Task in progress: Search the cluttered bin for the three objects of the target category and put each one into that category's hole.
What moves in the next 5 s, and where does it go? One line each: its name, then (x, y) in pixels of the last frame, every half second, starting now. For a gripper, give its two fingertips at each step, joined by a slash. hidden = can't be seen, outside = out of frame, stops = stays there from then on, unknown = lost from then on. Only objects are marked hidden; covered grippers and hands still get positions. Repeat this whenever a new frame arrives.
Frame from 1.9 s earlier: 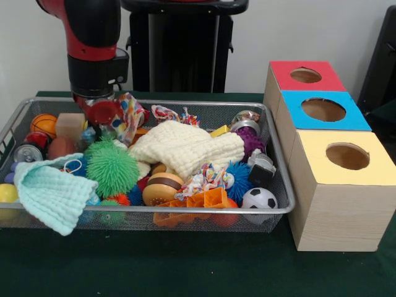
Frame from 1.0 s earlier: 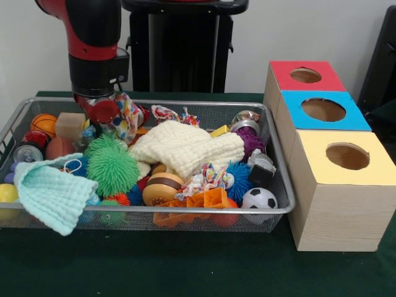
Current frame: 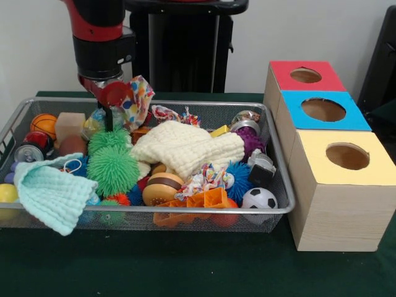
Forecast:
green spiky ball: (110, 144) (111, 138) (115, 134) (124, 131) (137, 126) (149, 122) (153, 121) (155, 122) (162, 125) (167, 129) (170, 133)
crushed clear plastic bottle: (101, 124) (101, 116) (105, 111) (119, 108) (136, 102) (148, 99) (150, 97) (152, 98) (157, 102) (158, 106) (159, 108)
polka-dot cloth: (136, 103) (138, 99) (144, 98) (159, 102) (170, 98) (174, 93) (175, 92) (173, 92) (164, 93) (157, 94) (153, 90)
gripper: (103, 126)/(101, 124) (103, 118)/(101, 116) (103, 114)/(101, 112) (119, 111)/(116, 109) (139, 104)/(136, 102) (153, 98)/(150, 96) (154, 98)/(151, 96) (156, 98)/(152, 96) (163, 102)/(160, 99) (163, 108)/(158, 105) (162, 110)/(157, 108)

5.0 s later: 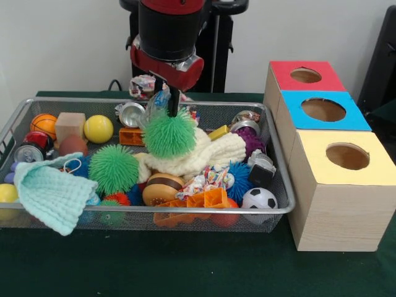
green spiky ball: (170, 133) (178, 135) (201, 137) (218, 138) (212, 140) (200, 140) (200, 153) (197, 153) stops
crushed clear plastic bottle: (159, 108) (167, 109) (186, 110) (202, 111) (197, 112) (184, 113) (177, 142) (191, 166) stops
polka-dot cloth: (153, 90) (145, 102) stops
gripper: (162, 111)/(157, 108) (170, 110)/(165, 108) (190, 111)/(185, 109) (206, 112)/(201, 110) (197, 114)/(193, 112) (187, 114)/(183, 111) (195, 117)/(176, 107) (196, 117)/(177, 107) (186, 114)/(167, 104) (150, 111)/(131, 100) (125, 138)/(108, 126)

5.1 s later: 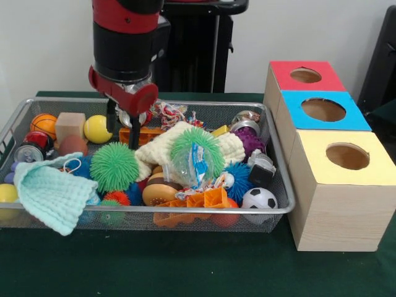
green spiky ball: (197, 153) (197, 153) (197, 153) (197, 153) (197, 153) (197, 153) (197, 153) (196, 153) (197, 153) (202, 152) (209, 150)
crushed clear plastic bottle: (191, 166) (191, 166) (191, 166) (191, 166) (191, 166) (191, 166) (190, 166) (190, 166) (191, 167) (196, 168) (211, 169)
green spiky ball: (114, 167) (114, 167) (114, 166) (117, 161) (118, 160) (119, 160) (117, 161) stops
gripper: (124, 142)/(108, 130) (125, 169)/(108, 156) (127, 182)/(111, 171) (137, 175)/(121, 165) (140, 168)/(124, 158) (151, 164)/(134, 154) (145, 173)/(127, 164) (143, 178)/(124, 170) (145, 180)/(126, 172) (165, 169)/(145, 160) (185, 132)/(165, 122)

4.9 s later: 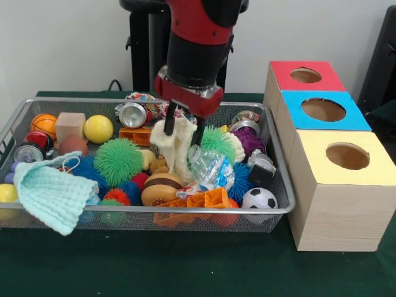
cream knitted cloth: (192, 144) (175, 149) stops
gripper: (186, 140)/(166, 130) (160, 105)/(143, 94) (149, 101)/(135, 90) (157, 109)/(144, 98) (169, 121)/(158, 110) (177, 130)/(168, 119) (185, 137)/(176, 126) (189, 141)/(180, 130) (195, 138)/(185, 127) (219, 108)/(206, 96) (195, 102)/(181, 89)

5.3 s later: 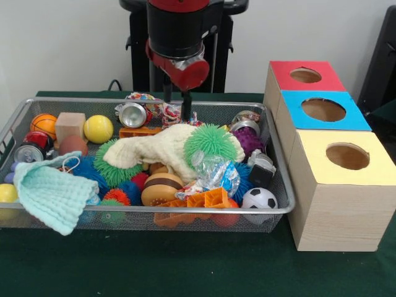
gripper: (177, 115)/(163, 101) (155, 129)/(142, 115) (135, 160)/(122, 145) (138, 187)/(125, 171) (142, 189)/(128, 173) (158, 192)/(143, 176) (182, 185)/(166, 170) (200, 185)/(184, 170) (204, 185)/(187, 170) (204, 184)/(187, 169) (202, 173)/(187, 158)

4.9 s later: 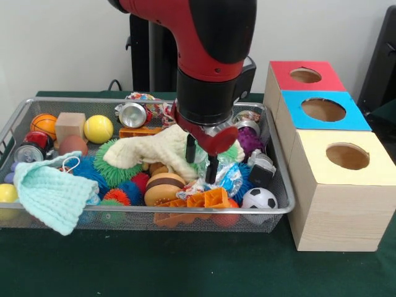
crushed clear plastic bottle: (220, 175) (221, 173) (220, 171) (220, 170) (224, 171) (230, 174) (232, 176) (230, 176) (229, 177) (228, 178) (225, 183)
gripper: (202, 174)/(187, 160) (198, 165)/(185, 151) (194, 165)/(181, 151) (194, 164)/(181, 150) (198, 164)/(185, 150) (206, 170)/(193, 156) (215, 179)/(200, 166) (215, 184)/(201, 170) (215, 186)/(201, 172) (214, 180)/(198, 166) (194, 145)/(177, 132)

